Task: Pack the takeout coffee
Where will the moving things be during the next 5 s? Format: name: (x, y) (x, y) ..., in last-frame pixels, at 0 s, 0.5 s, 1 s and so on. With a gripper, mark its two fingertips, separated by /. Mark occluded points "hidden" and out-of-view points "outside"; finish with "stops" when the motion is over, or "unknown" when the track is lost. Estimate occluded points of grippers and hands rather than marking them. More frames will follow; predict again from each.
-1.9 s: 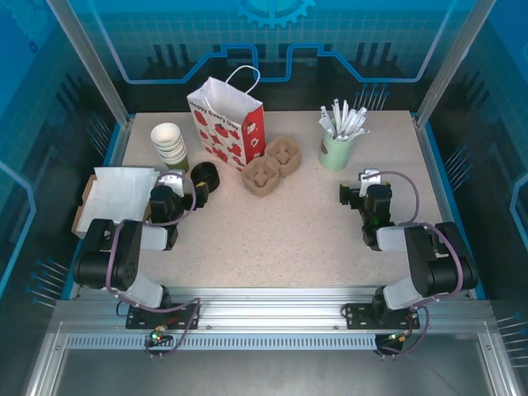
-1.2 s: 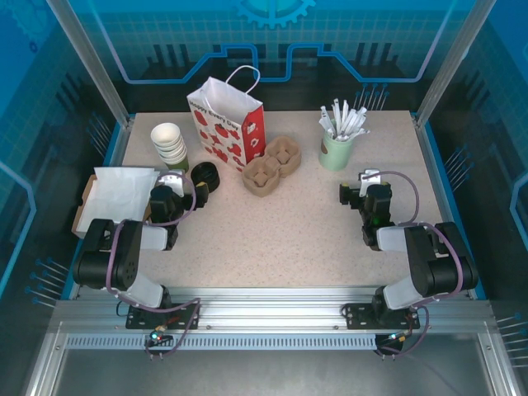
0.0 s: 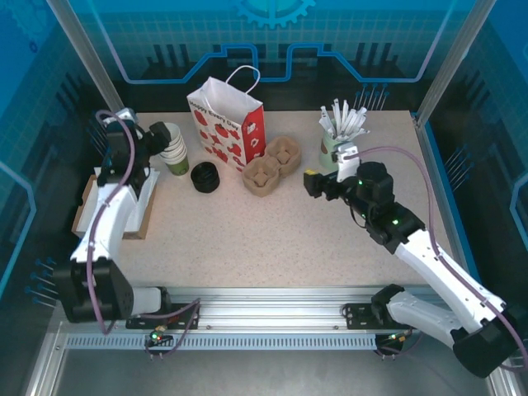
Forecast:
green paper cup: (168, 140) (169, 140) (170, 140) (180, 146) (204, 159) (228, 172) (261, 203) (279, 228) stops
robot's left gripper: (138, 140)/(160, 128) (147, 136)/(159, 131) (152, 137)/(156, 135) (153, 136)/(154, 136) (146, 132)/(146, 132) (154, 118)/(154, 118) (256, 204)/(256, 204) (266, 214)/(268, 215) (258, 214)/(270, 218) (190, 175)/(204, 170) (185, 178)/(197, 172)
robot's right gripper: (308, 170)/(336, 159) (274, 182)/(297, 165) (273, 185)/(296, 167) (272, 187)/(295, 170) (273, 189)/(296, 171) (282, 185)/(307, 167) (315, 191)/(343, 177) (318, 200)/(346, 187) (315, 202)/(341, 188) (284, 208)/(308, 189) (272, 213)/(293, 194)

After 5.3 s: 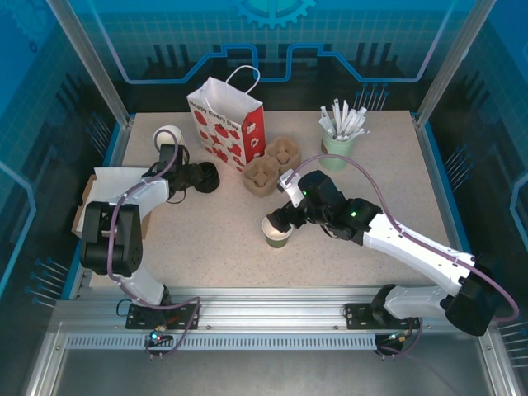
black cup lid: (204, 174) (204, 174) (204, 174) (204, 173) (204, 172) (207, 165) (228, 165) (241, 163) (242, 164) stops
robot's left gripper: (187, 178)/(197, 174) (188, 177)/(194, 175) (189, 178)/(194, 176) (190, 177)/(194, 175) (190, 177)/(193, 176) (190, 170)/(192, 169) (225, 169)/(226, 168) (244, 167)/(244, 167) stops
robot's right gripper: (272, 212)/(294, 193) (272, 212)/(294, 193) (272, 212)/(294, 193) (272, 212)/(294, 193) (272, 212)/(294, 193) (273, 212)/(295, 193) (266, 184)/(284, 165) (247, 173)/(257, 154) (243, 173)/(254, 156) (241, 170)/(251, 157) (242, 168)/(250, 158)

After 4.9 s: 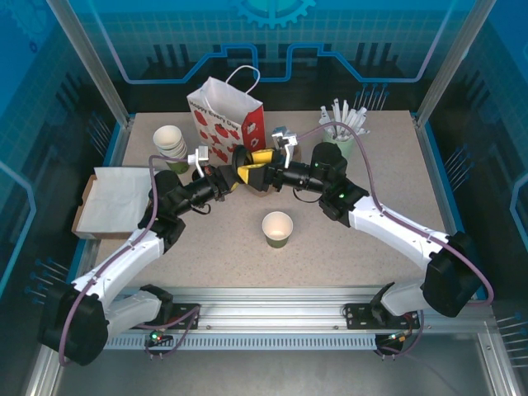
black cup lid: (240, 164) (265, 170) (276, 185) (277, 207) (278, 224) stops
robot's left gripper: (246, 170)/(246, 170) (246, 175)/(247, 170) (219, 196)/(234, 191) (213, 196)/(230, 192) (212, 197)/(230, 193) (212, 197)/(230, 194) (212, 197)/(230, 194) (215, 210)/(233, 206) (218, 212)/(235, 209) (219, 213)/(237, 210) (235, 217)/(253, 216)
robot's right gripper: (242, 168)/(249, 158) (254, 166)/(264, 157) (273, 214)/(288, 203) (274, 227)/(288, 214) (273, 227)/(286, 214) (271, 230)/(285, 217) (271, 230)/(284, 218) (272, 233)/(285, 220) (270, 232)/(285, 217) (269, 232)/(286, 215) (286, 225)/(304, 213)

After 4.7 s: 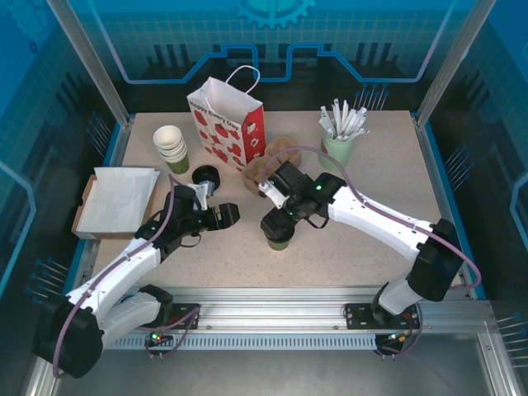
green paper cup: (279, 233) (279, 233) (277, 232) (277, 232) (277, 232) (277, 233) (277, 233) (283, 233) (297, 234) (304, 235) (304, 235)
black cup lid: (279, 229) (279, 228) (277, 227) (277, 227) (277, 227) (277, 228) (277, 229) (283, 229) (298, 230) (306, 231) (306, 231)
robot's left gripper: (221, 214)/(239, 211) (249, 219)/(266, 220) (256, 222)/(269, 222) (259, 222)/(270, 222) (257, 219)/(273, 218) (258, 220)/(273, 219) (261, 228)/(274, 227) (266, 230)/(277, 229) (286, 232)/(297, 231) (286, 226)/(301, 227) (259, 166)/(277, 174)
robot's right gripper: (269, 227)/(287, 210) (291, 224)/(308, 217) (288, 222)/(301, 218) (287, 222)/(296, 219) (288, 216)/(301, 211) (291, 218)/(306, 213) (284, 223)/(295, 219) (286, 226)/(295, 223) (304, 227)/(313, 225) (312, 221)/(326, 219) (295, 200)/(313, 189)

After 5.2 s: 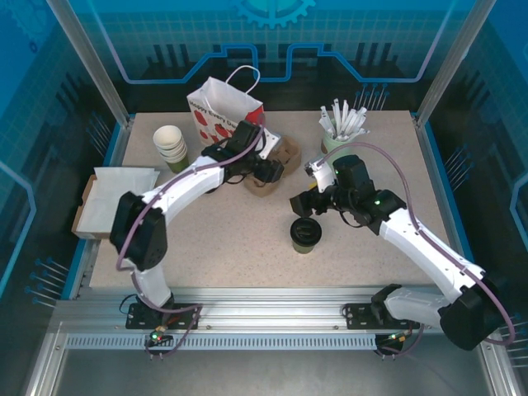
brown cardboard cup carrier: (271, 163) (271, 163) (271, 163) (271, 163) (271, 163) (271, 161) (268, 155) (256, 191) (246, 247) (252, 253) (252, 252)
robot's left gripper: (263, 162)/(279, 171) (266, 160)/(278, 167) (264, 156)/(276, 163) (265, 158)/(275, 164) (266, 160)/(275, 166) (267, 160)/(274, 165) (267, 150)/(275, 155) (251, 193)/(260, 199) (247, 243)/(254, 250) (250, 243)/(262, 254) (215, 159)/(237, 161)
robot's right gripper: (292, 199)/(310, 188) (294, 197)/(313, 186) (295, 199)/(313, 187) (295, 200)/(313, 188) (294, 202)/(313, 191) (295, 202)/(313, 191) (296, 203)/(315, 192) (308, 199)/(328, 187) (307, 201)/(326, 189) (307, 202)/(327, 191) (297, 197)/(316, 184)

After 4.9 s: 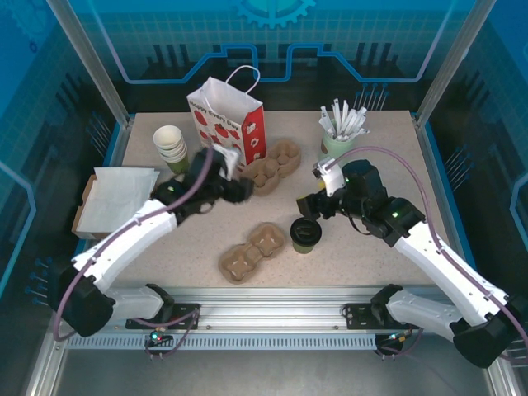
red and white paper bag: (228, 124) (228, 124) (227, 123) (227, 123) (236, 108) (244, 91) (239, 109) (223, 183) (215, 196) (213, 200) (231, 196)
robot's left gripper: (230, 178)/(251, 184) (206, 121)/(228, 115) (213, 116)/(231, 109) (219, 115)/(226, 113) (220, 100)/(221, 100) (221, 77)/(221, 77) (200, 104)/(201, 104) (196, 165)/(197, 165) (190, 176)/(191, 176) (198, 180)/(199, 180) (213, 170)/(214, 171)
robot's right gripper: (300, 199)/(319, 186) (291, 197)/(310, 184) (290, 196)/(308, 183) (289, 196)/(308, 183) (290, 197)/(309, 183) (294, 197)/(313, 183) (300, 195)/(321, 180) (303, 200)/(324, 184) stops

